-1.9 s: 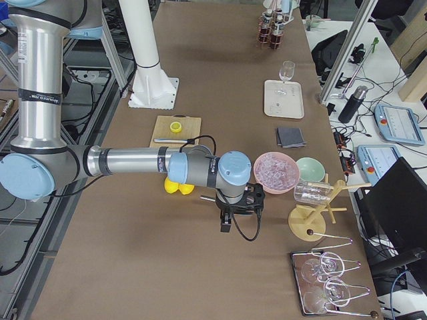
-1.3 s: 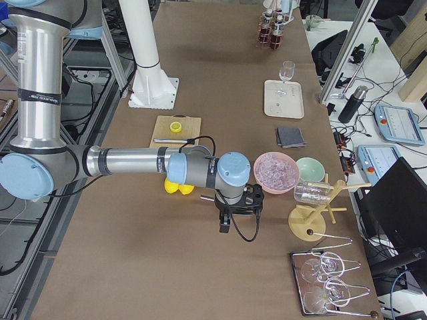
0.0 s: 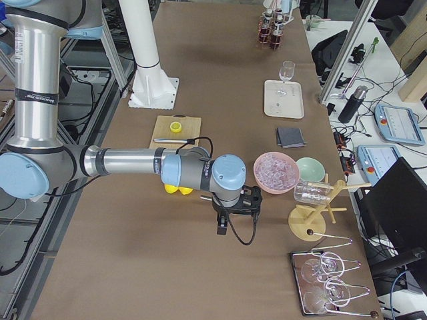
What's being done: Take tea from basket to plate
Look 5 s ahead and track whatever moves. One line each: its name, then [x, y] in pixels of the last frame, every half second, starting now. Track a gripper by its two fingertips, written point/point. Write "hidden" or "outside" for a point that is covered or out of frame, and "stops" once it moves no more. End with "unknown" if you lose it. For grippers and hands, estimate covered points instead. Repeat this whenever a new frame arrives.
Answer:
robot's left gripper: outside outside outside/[237, 0] outside/[237, 0] outside/[237, 0] outside outside outside outside outside [283, 0]/[271, 0]

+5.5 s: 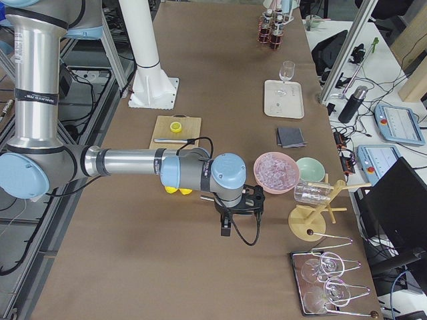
tea bottle with white cap: [277, 32] [275, 31] [272, 30] [269, 37] [264, 49] [259, 61] [251, 72] [243, 83] [238, 88] stops
copper wire basket: [270, 31] [268, 30] [265, 28] [261, 34] [255, 46] [248, 57] [241, 68] [233, 79] [229, 84] stops
tea bottle with white cap: [265, 27] [262, 24] [259, 22] [255, 28] [249, 40] [242, 51] hidden hidden hidden hidden [220, 80]
tea bottle with white cap: [276, 24] [274, 21] [272, 18] [268, 24] [263, 34] [257, 45] hidden hidden hidden hidden [235, 71]
robot's left gripper: [281, 1]/[269, 1] [276, 1]/[272, 1] outside outside [265, 8]/[262, 8] [256, 27]/[253, 27] [246, 40]/[242, 40] [238, 48]/[234, 48] [235, 50]/[231, 50] stops
robot's right gripper: [227, 205]/[226, 230] [228, 203]/[227, 228] [234, 200]/[235, 224] [255, 175]/[261, 197] [266, 134]/[276, 153] [271, 107]/[281, 123] [269, 83]/[278, 99] [258, 74]/[268, 88] [247, 73]/[257, 87] [238, 67]/[246, 80] [235, 67]/[243, 79]

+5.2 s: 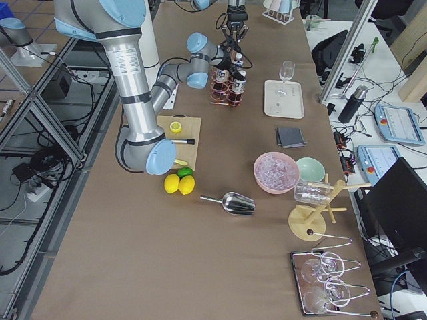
tea bottle with white cap: [237, 89] [237, 89] [236, 89] [236, 89] [236, 89] [237, 88] [237, 87] [238, 84] [240, 78] [244, 73] [254, 77]
robot's right gripper: [234, 67]/[242, 78] [232, 71]/[241, 81] [233, 71]/[243, 81] [236, 70]/[246, 79] [239, 69]/[249, 79] [240, 68]/[247, 76] [242, 71]/[246, 74] [243, 67]/[247, 70] [248, 59]/[252, 63] [249, 53]/[253, 56] [260, 41]/[264, 45]

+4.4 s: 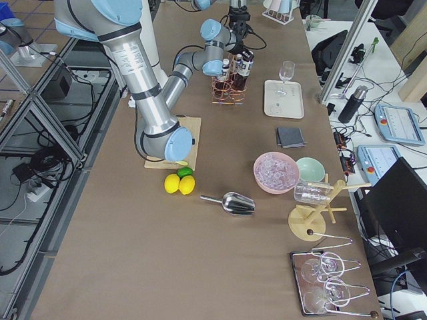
tea bottle with white cap: [243, 73] [252, 77] [262, 81] [277, 86] [293, 92] [299, 95] [292, 93] [289, 94] stops
copper wire basket: [229, 84] [229, 84] [229, 84] [235, 74] [242, 63] [250, 49] [261, 33] [266, 26] [269, 21] [268, 23] [267, 25]
tea bottle with white cap: [222, 78] [222, 78] [222, 78] [229, 69] [237, 58] [246, 45] [255, 28] [259, 21] [261, 17] [262, 19] [262, 21]
tea bottle with white cap: [236, 71] hidden hidden hidden hidden [257, 38] [266, 21] [270, 16] [274, 13] [274, 15] [274, 17]
robot's left gripper: [238, 50]/[234, 50] [238, 50]/[234, 50] [238, 50]/[234, 51] [241, 45]/[237, 46] [251, 30]/[247, 30] [260, 14]/[256, 15] outside outside outside outside outside
robot's right gripper: [249, 54]/[253, 57] [258, 43]/[262, 46] [270, 53]/[275, 57] [277, 77]/[281, 81] [298, 82]/[302, 86] [307, 74]/[310, 78] [297, 76]/[300, 80] [292, 79]/[295, 83] [289, 76]/[296, 84] [289, 73]/[297, 83] [283, 57]/[291, 67]

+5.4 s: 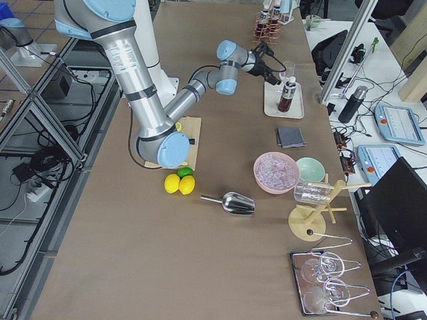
robot's left gripper: outside outside outside outside outside outside outside outside outside outside/[234, 2] outside/[236, 1]
robot's right gripper: [273, 71]/[281, 81] [249, 114]/[255, 128] [239, 144]/[239, 160] [242, 167]/[241, 185] [234, 177]/[236, 200] [235, 189]/[239, 213] [236, 190]/[240, 214] [235, 192]/[238, 216] [233, 195]/[235, 219] [231, 198]/[232, 221] [230, 200]/[231, 224]

